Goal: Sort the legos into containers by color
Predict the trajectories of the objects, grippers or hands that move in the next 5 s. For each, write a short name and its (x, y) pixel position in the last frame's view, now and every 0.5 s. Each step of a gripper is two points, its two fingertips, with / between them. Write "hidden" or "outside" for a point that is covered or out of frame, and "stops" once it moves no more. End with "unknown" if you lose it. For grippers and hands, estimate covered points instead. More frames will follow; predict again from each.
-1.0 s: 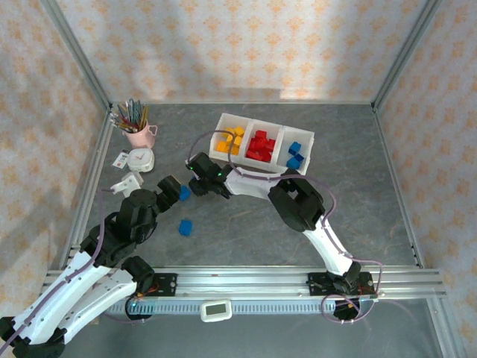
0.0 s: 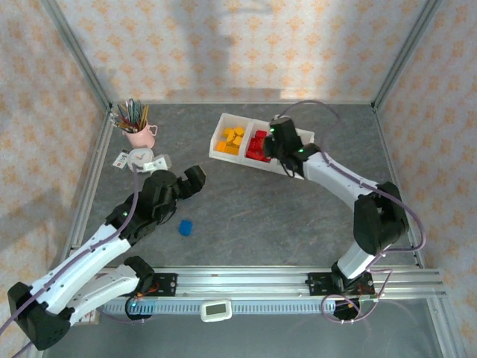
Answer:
blue lego brick: hidden hidden (183, 194) (183, 194) hidden hidden hidden hidden hidden (283, 162) hidden
robot's left gripper: (175, 180)/(198, 170) (197, 168)/(220, 160) (194, 164)/(217, 156) (174, 177)/(197, 168) (151, 191)/(173, 178) (143, 196)/(166, 181) (147, 194)/(170, 180) (170, 178)/(194, 168) (195, 169)/(219, 163) (194, 166)/(217, 160) (175, 173)/(199, 165)
robot's right gripper: (267, 144)/(272, 144) (291, 137)/(299, 139) (281, 133)/(294, 136) (224, 166)/(241, 163) (180, 188)/(199, 181) (176, 195)/(190, 187) (186, 192)/(195, 187) (249, 152)/(259, 152) (289, 137)/(301, 140) (278, 137)/(296, 141) (229, 175)/(250, 172)

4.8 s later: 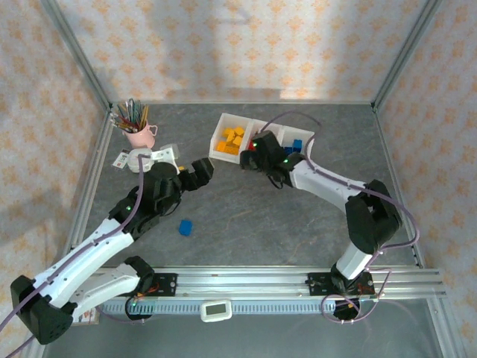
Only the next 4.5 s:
blue lego brick: (186, 227) (186, 227) hidden hidden hidden hidden hidden (291, 154) stops
robot's left gripper: (183, 167)/(207, 160) (162, 182)/(186, 172) (146, 193)/(169, 179) (144, 194)/(167, 180) (145, 194)/(169, 180) (164, 180)/(189, 169) (194, 167)/(218, 160) (187, 161)/(211, 153) (119, 177)/(144, 163) (134, 173)/(160, 167)
robot's right gripper: (246, 157)/(266, 157) (207, 202)/(228, 195) (181, 228)/(201, 215) (179, 231)/(192, 219) (184, 226)/(192, 219) (234, 177)/(244, 175) (289, 140)/(300, 143) (296, 129)/(322, 138) (340, 163)/(363, 177) (324, 168)/(348, 175)

